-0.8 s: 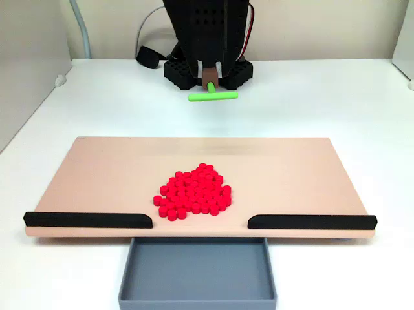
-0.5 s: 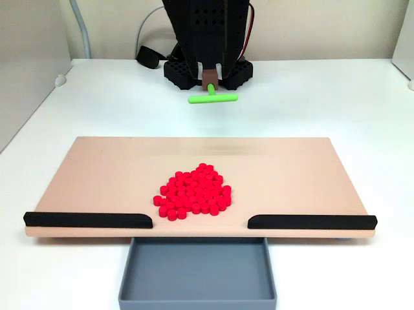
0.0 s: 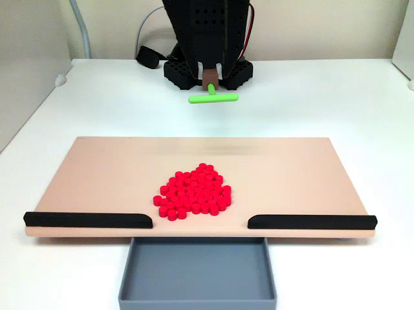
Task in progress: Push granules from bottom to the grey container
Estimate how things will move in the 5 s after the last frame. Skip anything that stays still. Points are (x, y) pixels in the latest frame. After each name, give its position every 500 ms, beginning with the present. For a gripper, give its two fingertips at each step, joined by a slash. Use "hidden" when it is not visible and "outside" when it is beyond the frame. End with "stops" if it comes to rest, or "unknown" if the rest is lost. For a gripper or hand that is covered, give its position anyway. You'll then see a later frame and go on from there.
green T-shaped pusher with brown handle: (212, 88) (210, 91) (214, 93) (210, 95) (207, 106) (206, 113) (208, 118) (205, 119) (200, 118) (202, 126) (203, 133)
black robot gripper: (199, 79)/(221, 79) (198, 81)/(220, 81) (201, 83)/(223, 83) (199, 85)/(221, 85) (196, 93)/(217, 93) (195, 100)/(216, 99) (196, 105)/(218, 105) (193, 106)/(215, 106) (189, 106)/(210, 105) (190, 113)/(212, 113) (192, 120)/(213, 120)

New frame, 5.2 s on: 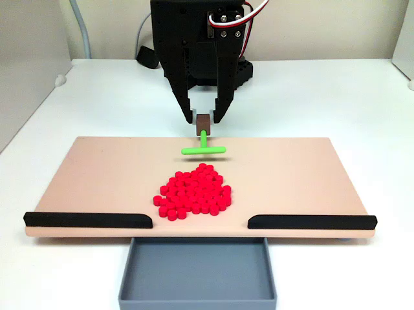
green T-shaped pusher with brown handle: (204, 136) (204, 140) (204, 145) (204, 149) (204, 153) (204, 157) (204, 161) (205, 162) (205, 156) (206, 115) (213, 76)
pile of red granules: (194, 193) (194, 193) (194, 194) (194, 194) (195, 195) (195, 197) (196, 198) stops
black robot gripper: (193, 123)/(213, 123) (193, 127)/(214, 126) (194, 130)/(214, 130) (194, 134)/(215, 133) (194, 138)/(215, 137) (194, 142)/(215, 141) (193, 145)/(215, 144) (193, 147)/(215, 146) (194, 141)/(216, 140) (195, 101)/(217, 100) (202, 67)/(224, 67)

